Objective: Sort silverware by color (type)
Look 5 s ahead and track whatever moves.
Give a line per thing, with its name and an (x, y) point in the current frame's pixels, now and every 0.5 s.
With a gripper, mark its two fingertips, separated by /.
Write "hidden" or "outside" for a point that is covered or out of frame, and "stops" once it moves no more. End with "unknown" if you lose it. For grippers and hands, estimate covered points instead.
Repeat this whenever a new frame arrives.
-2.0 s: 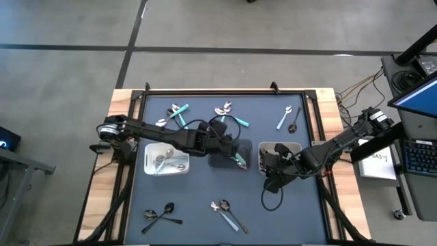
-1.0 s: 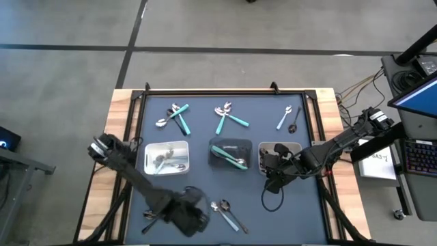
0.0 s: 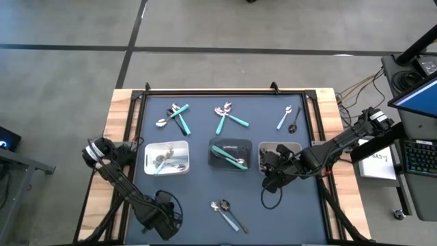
black spoon: (159, 217) hidden hidden hidden (220, 162) (229, 162) (239, 163) (241, 163) stops
robot's left gripper: (158, 211)/(164, 214) (159, 211)/(163, 213) (162, 212)/(162, 212) (189, 196)/(189, 196) (219, 162)/(219, 162) (238, 156)/(238, 156) (244, 157)/(244, 157) stops
robot's right gripper: (262, 170)/(263, 166) (261, 170)/(263, 166) (261, 170)/(263, 166) (252, 174)/(254, 170) (243, 177)/(245, 174) (243, 173)/(244, 170) (242, 172)/(244, 168) stops

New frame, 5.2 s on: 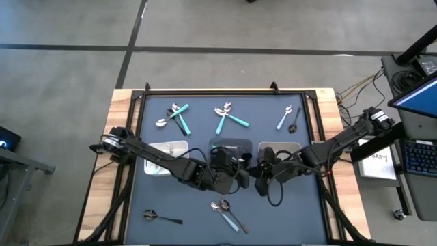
black spoon: (242, 165) (256, 162) (274, 156) (274, 159) stops
robot's left gripper: (247, 163)/(247, 163) (244, 170)/(247, 172) (244, 173)/(246, 175) (234, 191)/(237, 194) (201, 215)/(203, 218) (187, 218)/(189, 222) (179, 222)/(181, 225) (178, 223)/(180, 226) (178, 222)/(180, 226) (177, 221)/(179, 225) (180, 219)/(182, 222)
robot's right gripper: (245, 171)/(245, 171) (261, 160)/(261, 160) (287, 152)/(287, 152) (285, 158)/(287, 154) (257, 189)/(259, 186) (240, 213)/(242, 210) (232, 219)/(234, 216) (231, 215)/(233, 212) (229, 215)/(231, 212) (233, 211)/(235, 208) (244, 203)/(244, 203)

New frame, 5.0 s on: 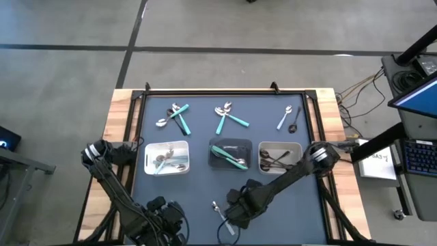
black spoon: hidden hidden hidden (161, 217) (161, 217) (162, 217) (166, 217) (180, 212) (206, 183) (222, 174) (225, 173)
robot's left gripper: (180, 219)/(182, 222) (180, 220)/(182, 223) (176, 213)/(178, 216) (158, 224)/(160, 227) (160, 215)/(161, 218) (161, 216)/(161, 220) (163, 220)/(163, 220) (182, 216)/(182, 216) (210, 182)/(210, 182) (221, 173)/(221, 173) (225, 173)/(225, 173)
robot's right gripper: (244, 203)/(244, 203) (268, 164)/(268, 164) (279, 152)/(280, 152) (275, 153)/(279, 149) (273, 153)/(277, 149) (272, 151)/(276, 147) (270, 152)/(274, 149) (253, 154)/(257, 151) (229, 169)/(232, 165) (226, 170)/(228, 167) (224, 164)/(227, 161)

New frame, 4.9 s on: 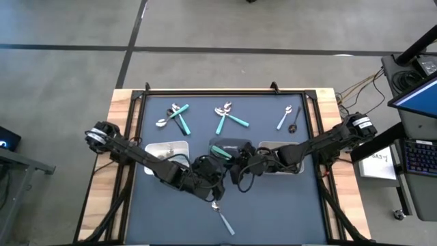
black spoon: (224, 174) (230, 169) (247, 161) (274, 154) (280, 154) stops
robot's left gripper: (225, 174)/(225, 174) (226, 170)/(226, 170) (229, 170)/(231, 172) (220, 143)/(223, 146) (215, 121)/(217, 124) (221, 119)/(223, 121) (219, 117)/(221, 120) (222, 113)/(223, 115) (220, 118)/(221, 120) (218, 120)/(221, 123) (217, 122)/(221, 125)
robot's right gripper: (224, 164)/(227, 161) (225, 163)/(225, 163) (243, 149)/(243, 149) (273, 141)/(273, 141) (277, 143)/(278, 142) (274, 137)/(278, 132) (272, 137)/(275, 132) stops

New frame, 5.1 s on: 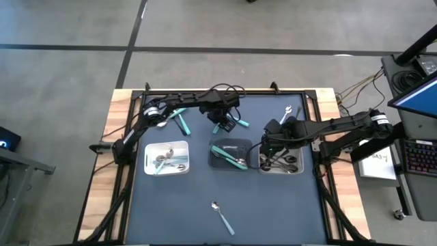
teal-handled spoon: (223, 118) (230, 113) (236, 108) (234, 139) (228, 147) (227, 156) stops
robot's left gripper: (217, 124)/(221, 127) (218, 127)/(220, 128) (229, 112)/(231, 114) (229, 142)/(230, 144) (223, 145)/(225, 148) (221, 146)/(223, 149) (218, 135)/(219, 139) (198, 128)/(199, 132) (174, 118)/(176, 120) (169, 111)/(172, 113) (170, 111)/(172, 113)
robot's right gripper: (270, 137)/(275, 132) (270, 137)/(274, 133) (270, 137)/(274, 132) (269, 137)/(273, 132) (268, 138)/(272, 132) (267, 138)/(270, 132) (268, 135)/(271, 129) (268, 132)/(272, 127) (266, 126)/(270, 121) (260, 118)/(265, 114) (262, 113)/(267, 111)

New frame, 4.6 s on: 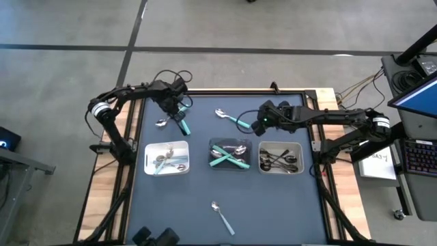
teal-handled spoon: (173, 115) (173, 115) (175, 117) (175, 117) (175, 116) (178, 115) (200, 121) (224, 135) (229, 140) (231, 145) (231, 149)
robot's left gripper: (169, 112)/(172, 114) (170, 111)/(172, 114) (173, 115)/(175, 117) (174, 115)/(176, 117) (174, 118)/(176, 120) (175, 114)/(176, 115) (201, 124)/(202, 125) (226, 134)/(227, 135) (231, 143)/(232, 145) (229, 142)/(231, 145) (219, 134)/(223, 138)

